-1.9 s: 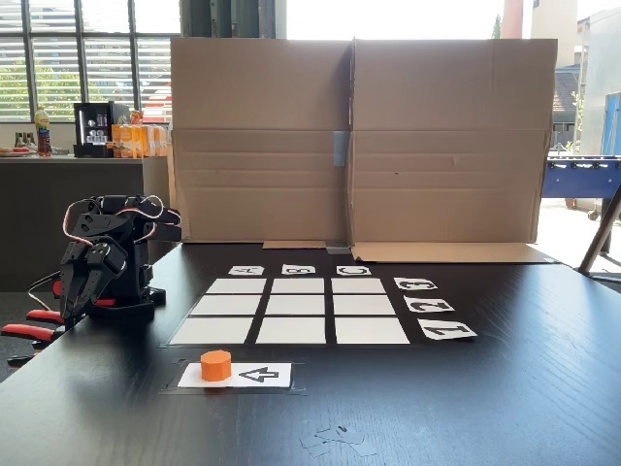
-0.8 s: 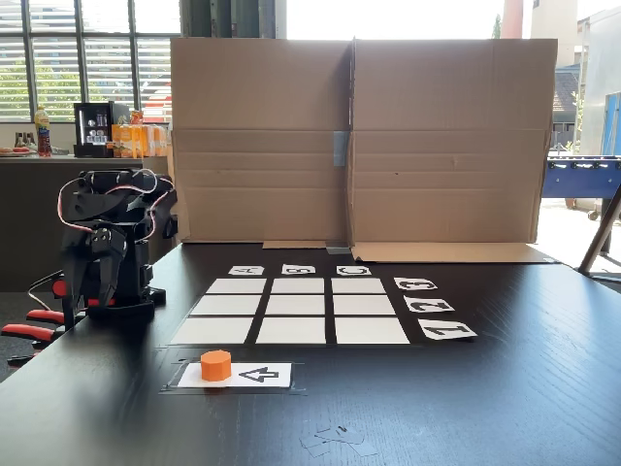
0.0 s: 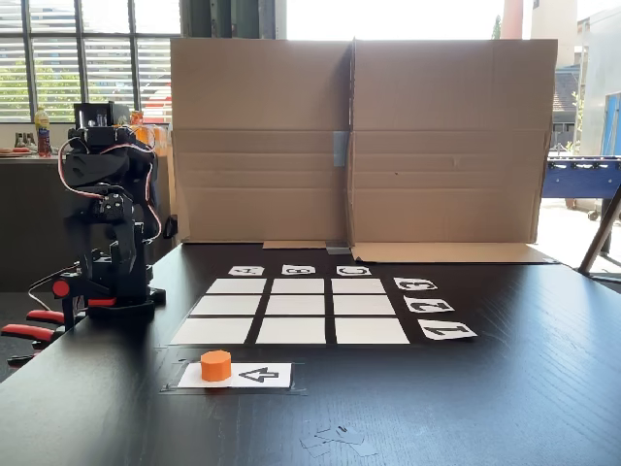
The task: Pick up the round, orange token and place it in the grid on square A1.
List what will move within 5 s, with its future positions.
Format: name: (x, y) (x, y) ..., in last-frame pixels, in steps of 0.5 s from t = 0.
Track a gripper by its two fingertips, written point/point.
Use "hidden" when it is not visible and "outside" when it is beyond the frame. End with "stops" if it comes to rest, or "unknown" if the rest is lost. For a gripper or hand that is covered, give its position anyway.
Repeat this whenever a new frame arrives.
orange token: (215, 365) (215, 365) (215, 365) (215, 365) (215, 365) (215, 365) (215, 365) (215, 365) (215, 360) (211, 334) (200, 298)
black robot gripper: (82, 282)/(128, 274) (101, 285)/(170, 272) (117, 309)/(187, 294) (144, 337)/(213, 320) (167, 355)/(235, 337) (183, 367)/(250, 347) (188, 371)/(245, 355) (192, 375)/(240, 363) (196, 372)/(235, 364) (194, 346)/(231, 339) (183, 309)/(219, 303)

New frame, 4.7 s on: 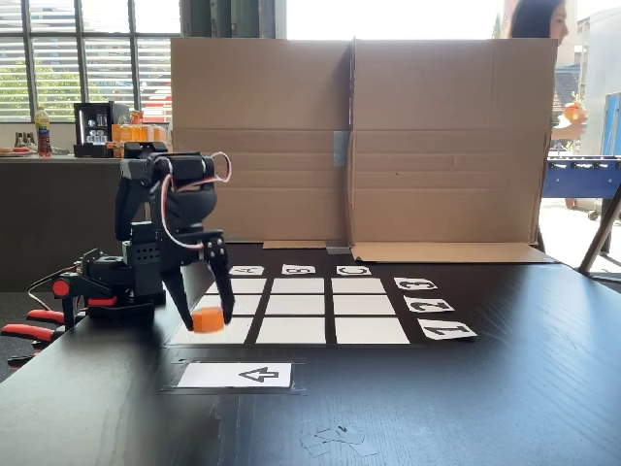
orange token: (208, 319) (193, 279) (189, 266) (198, 285) (206, 304) (213, 318) (214, 321) (210, 320) (207, 321) stops
black robot gripper: (190, 331)/(227, 324) (177, 290)/(211, 284) (174, 277)/(206, 270) (184, 296)/(213, 288) (194, 316)/(220, 305) (201, 328)/(227, 317) (202, 331)/(228, 320) (198, 331)/(223, 321) (195, 332)/(221, 322) (193, 331)/(225, 320) (194, 315)/(242, 297)

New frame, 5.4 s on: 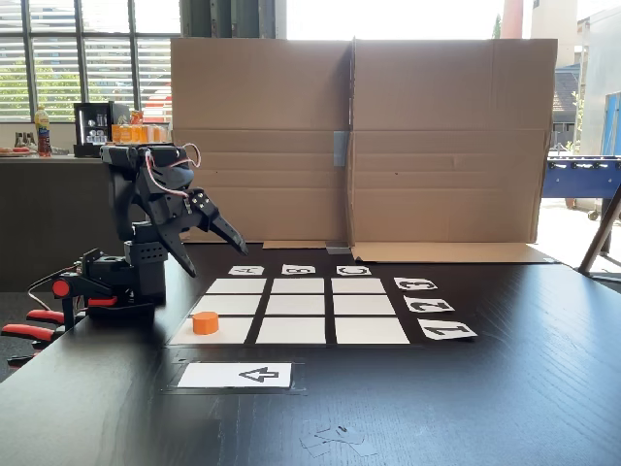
black robot gripper: (193, 277)/(245, 255) (152, 291)/(196, 273) (111, 305)/(147, 290) (70, 318)/(98, 308) (65, 328)/(78, 321) (61, 327)/(67, 321) stops

